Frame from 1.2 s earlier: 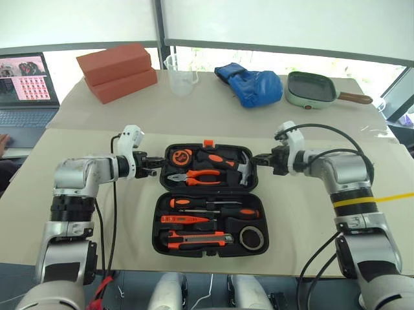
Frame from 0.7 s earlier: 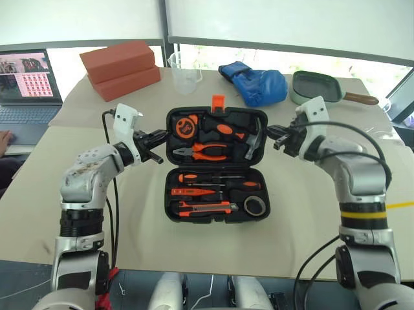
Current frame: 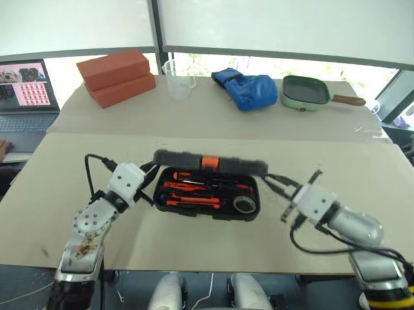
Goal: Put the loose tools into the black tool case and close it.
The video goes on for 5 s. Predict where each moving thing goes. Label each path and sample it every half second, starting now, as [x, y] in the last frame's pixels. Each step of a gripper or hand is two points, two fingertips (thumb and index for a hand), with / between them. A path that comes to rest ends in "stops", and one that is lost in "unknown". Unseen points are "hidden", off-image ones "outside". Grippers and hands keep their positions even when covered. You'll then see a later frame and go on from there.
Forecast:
black tool case: [208, 185] [206, 190] [208, 190] [213, 187] [220, 186] stops
left gripper: [156, 162]/[160, 166] [145, 159]/[148, 165] [158, 150]/[158, 153] [173, 153]/[172, 156] [192, 165]/[190, 166] [219, 183]/[218, 185] [220, 183]/[218, 185] [221, 182]/[220, 184] [223, 181]/[222, 184] stops
right gripper: [267, 174]/[263, 178] [258, 221]/[255, 228] [247, 232]/[247, 234] [246, 216]/[246, 218] [253, 207]/[252, 209] [242, 207]/[242, 209] [235, 208]/[235, 210] [237, 207]/[237, 209] [235, 213]/[235, 215] [231, 208]/[231, 211] [234, 199]/[234, 202]
human hand: [1, 142]/[8, 140] [3, 136]/[9, 135] [3, 133]/[9, 131] [2, 134]/[9, 132] [4, 132]/[13, 131] [3, 135]/[11, 133] stops

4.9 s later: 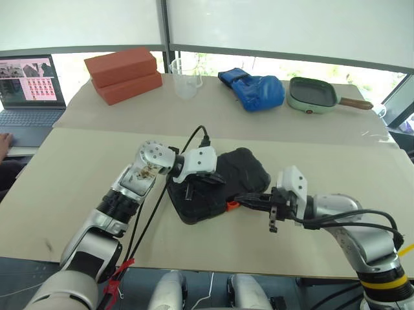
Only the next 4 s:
black tool case: [219, 186] [219, 186] [219, 186] [219, 186] [217, 184] [214, 183] [212, 181] stops
left gripper: [226, 181]/[224, 183] [228, 181]/[226, 183] [228, 181]/[227, 183] [228, 181]/[227, 183] [228, 181]/[226, 183] [229, 180]/[227, 183] [229, 179]/[228, 182] [227, 173]/[226, 179] [212, 169]/[215, 179]
right gripper: [234, 198]/[235, 200] [232, 204]/[233, 207] [234, 203]/[235, 205] [236, 206]/[236, 208] [229, 208]/[229, 211] [226, 206]/[226, 209] [226, 203]/[226, 206] [234, 196]/[233, 201] [251, 191]/[246, 201]

